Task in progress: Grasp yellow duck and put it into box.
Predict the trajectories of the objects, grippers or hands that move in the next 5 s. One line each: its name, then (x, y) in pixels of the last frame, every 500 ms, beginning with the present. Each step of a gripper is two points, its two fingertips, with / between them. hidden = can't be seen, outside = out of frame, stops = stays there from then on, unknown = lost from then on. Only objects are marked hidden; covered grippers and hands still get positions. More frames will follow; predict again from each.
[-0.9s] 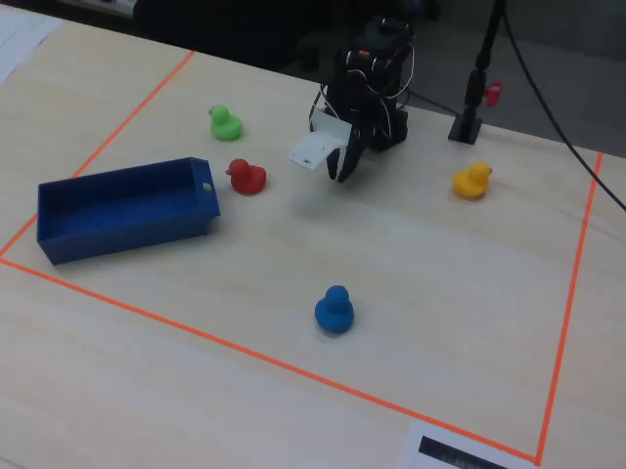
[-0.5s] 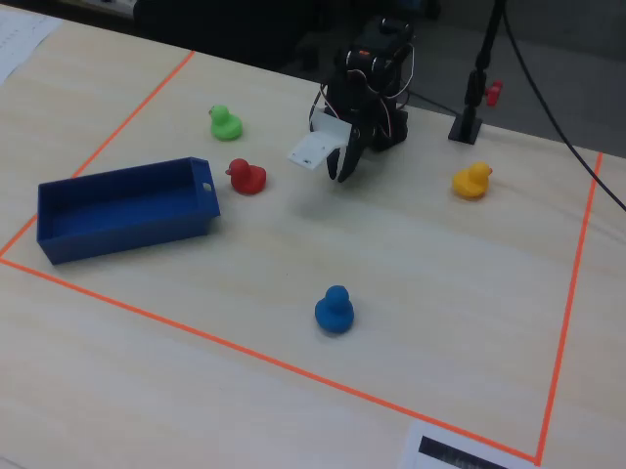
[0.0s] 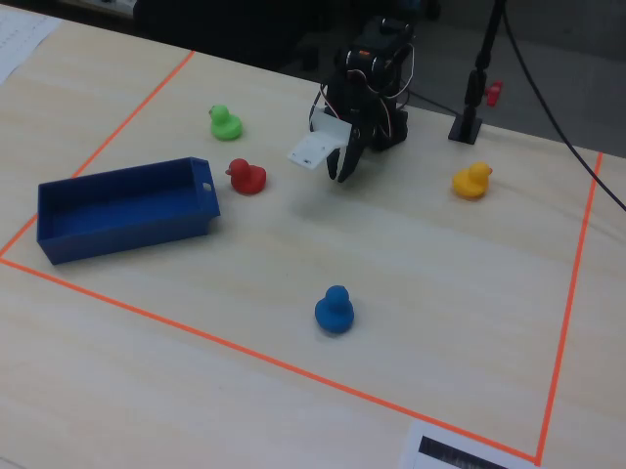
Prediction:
black robot gripper: (333, 179)/(340, 182) (333, 180)/(340, 182) (335, 167)/(355, 174) (354, 148)/(395, 151) (403, 140)/(456, 126) (443, 150)/(496, 134) (446, 166)/(497, 153) (448, 173)/(497, 160) (457, 175)/(505, 159) (459, 181)/(509, 165) (454, 187)/(490, 176)

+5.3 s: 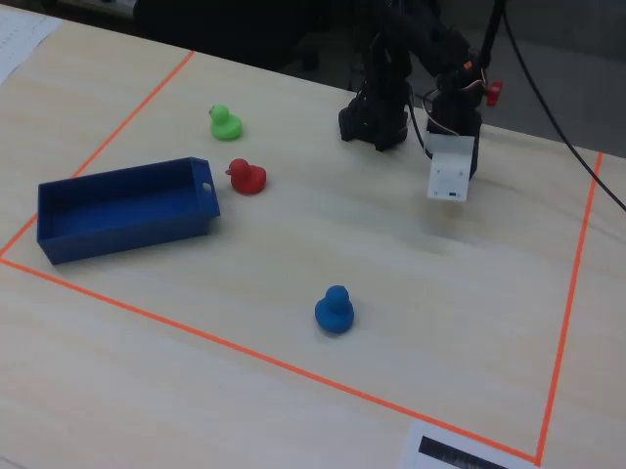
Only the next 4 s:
yellow rubber duck: hidden hidden (258, 147) (157, 137) (163, 176) (144, 209) (137, 209) stops
black robot gripper: (452, 188)/(467, 185) (395, 177)/(410, 178) (252, 146)/(265, 155) (155, 134)/(158, 146) (163, 163)/(169, 178) (188, 162)/(201, 184) (303, 173)/(309, 176) (332, 181)/(339, 183) (333, 180)/(340, 183)

